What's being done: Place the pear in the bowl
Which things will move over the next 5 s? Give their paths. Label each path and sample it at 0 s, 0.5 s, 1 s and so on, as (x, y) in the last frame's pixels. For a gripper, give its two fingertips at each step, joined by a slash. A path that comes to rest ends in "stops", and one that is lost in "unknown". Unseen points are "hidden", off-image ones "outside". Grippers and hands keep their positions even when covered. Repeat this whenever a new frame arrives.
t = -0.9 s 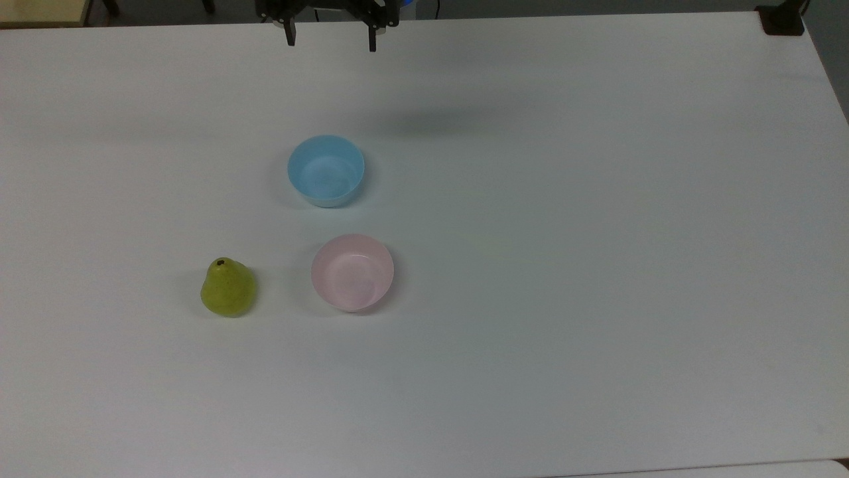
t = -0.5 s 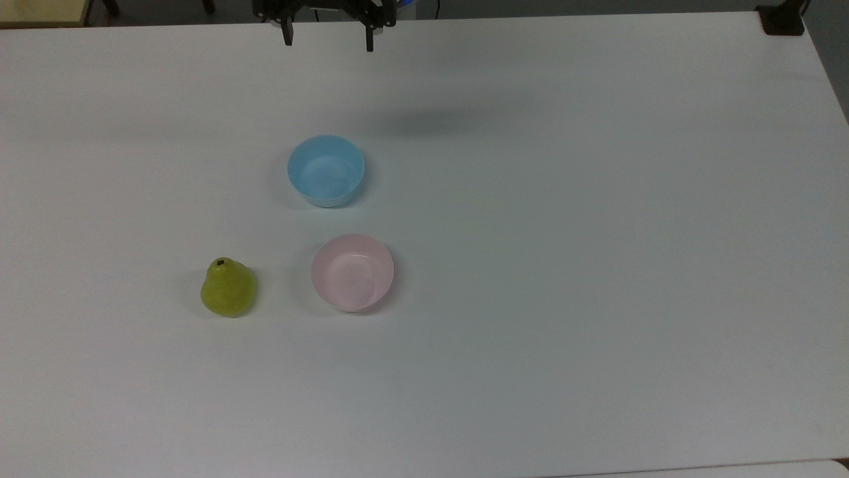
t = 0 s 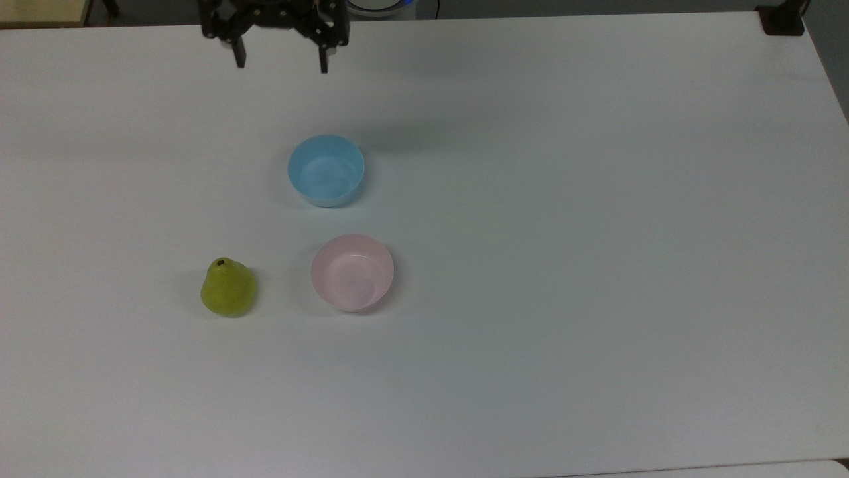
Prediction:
green pear: (228, 288) (228, 288) (228, 288) (228, 288) (223, 289) (218, 291) (206, 268) (201, 215) (300, 215) (341, 242) (351, 266)
gripper: (247, 62)/(322, 67) (195, 126)/(267, 135) (175, 193)/(243, 204) (174, 246)/(237, 258) (182, 274)/(242, 285) (197, 293)/(242, 301) (180, 286)/(227, 296) (177, 215)/(227, 225) (283, 216)/(333, 224) (323, 242)/(371, 249) (333, 271)/(378, 277)

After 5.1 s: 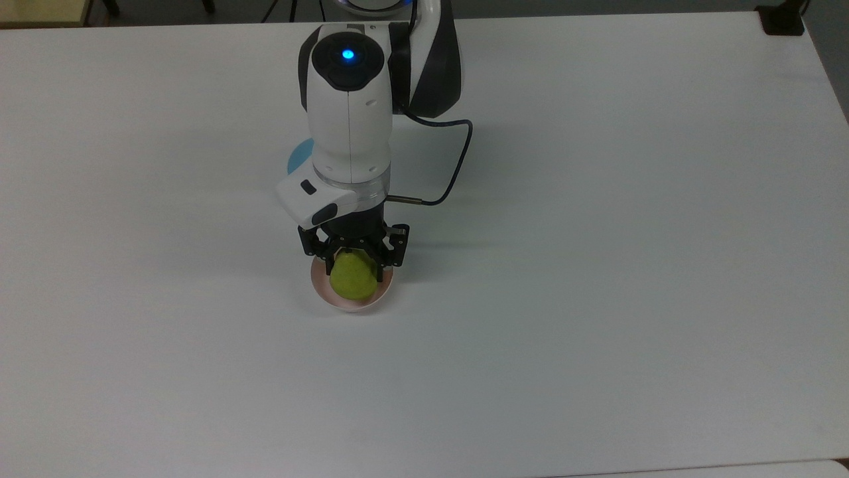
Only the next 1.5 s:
gripper: (333, 274)/(378, 280) (330, 275)/(378, 281) (319, 258)/(381, 266) (302, 153)/(372, 164)

